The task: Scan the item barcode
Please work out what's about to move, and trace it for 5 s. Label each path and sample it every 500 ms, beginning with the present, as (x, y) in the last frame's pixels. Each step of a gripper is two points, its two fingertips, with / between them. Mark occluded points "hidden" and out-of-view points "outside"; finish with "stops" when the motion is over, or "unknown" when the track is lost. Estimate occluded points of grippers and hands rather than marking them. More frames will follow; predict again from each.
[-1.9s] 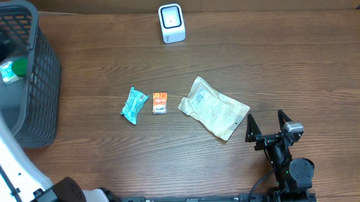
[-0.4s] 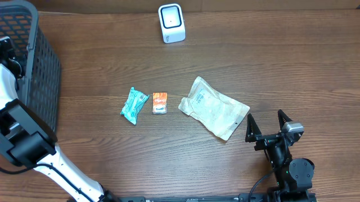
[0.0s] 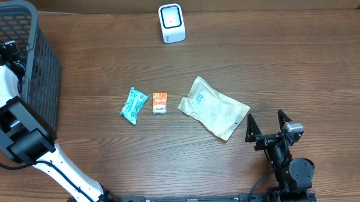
green-lidded jar: hidden hidden hidden hidden (41, 42) (130, 50) (171, 66) (177, 77) stops
robot's left gripper: (21, 74)/(37, 68) (22, 74)/(36, 69) outside/(14, 53) outside (44, 48)/(60, 40) (132, 51)/(147, 50) (168, 65)/(181, 66) (172, 74)/(184, 77) (167, 77)/(184, 81) (155, 29)/(177, 32) (21, 33)/(55, 21)

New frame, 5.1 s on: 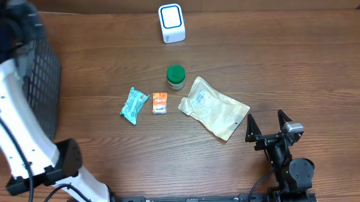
teal tissue pack: hidden (10, 72) (10, 72) (9, 70) hidden hidden hidden hidden hidden (19, 69) (19, 68)
robot's left gripper: outside/(29, 25) outside outside/(7, 50) outside/(16, 54) (4, 72)/(24, 60) (11, 77)/(30, 65) (2, 70)/(20, 61) (9, 74)/(18, 70) (16, 75)/(16, 75) outside outside

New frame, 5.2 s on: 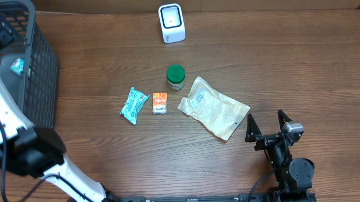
teal tissue pack: (19, 67) (19, 67) hidden hidden hidden hidden (60, 26) (144, 54) hidden hidden (173, 119)
robot's left gripper: outside/(8, 34) (4, 69)/(22, 56) (15, 75)/(32, 63) (27, 72)/(27, 72) (26, 72)/(26, 72) outside (78, 43)/(78, 43) (157, 82)/(158, 82) (175, 103)/(176, 103) (174, 117)/(176, 117) (161, 117)/(184, 115)

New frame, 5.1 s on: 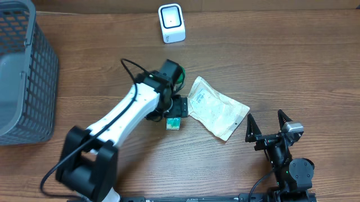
robot's left gripper: (159, 114)/(182, 112) (105, 85)/(137, 81) (68, 87)/(100, 79) (44, 87)/(78, 78) stops
robot's right gripper: (250, 115)/(278, 111) (250, 115)/(278, 111) (250, 115)/(278, 111) (250, 115)/(278, 111) (250, 115)/(278, 111) (250, 115)/(278, 111) (250, 115)/(278, 111) (250, 115)/(278, 111) (240, 121)/(266, 111) (238, 123)/(264, 108) (231, 101)/(255, 92)

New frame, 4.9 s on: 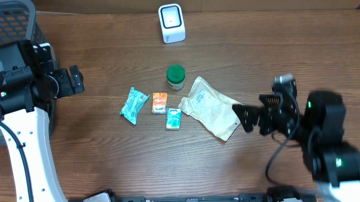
beige flat pouch: (214, 108) (214, 108) (214, 108) (214, 108) (218, 106) (228, 102) (230, 102) (224, 106) (230, 106) (244, 111) (232, 110)
robot's right gripper: (234, 106)/(258, 96) (206, 110)/(228, 99) (197, 121)/(220, 107) (196, 130)/(209, 117) (201, 126)/(215, 112) (218, 111)/(223, 108) (220, 114)/(220, 114) (209, 104)/(209, 104) (226, 114)/(226, 114) (230, 112)/(230, 112) (211, 101)/(211, 101)

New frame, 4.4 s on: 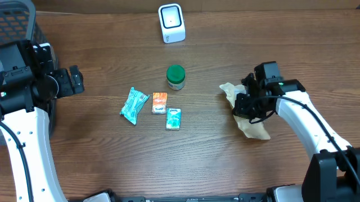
beige flat pouch: (246, 111) (235, 110) (224, 110) (218, 110) (211, 110) (215, 112) (205, 118) (181, 124) stops
robot's right gripper: (233, 113)/(233, 113) (214, 105)/(214, 105) (219, 112)/(219, 112) (223, 113)/(223, 113) (207, 100)/(207, 100) (210, 115)/(210, 115) (203, 117)/(203, 117) (192, 111)/(192, 111) (190, 116)/(204, 119) (196, 114)/(210, 118) (194, 120)/(206, 123)

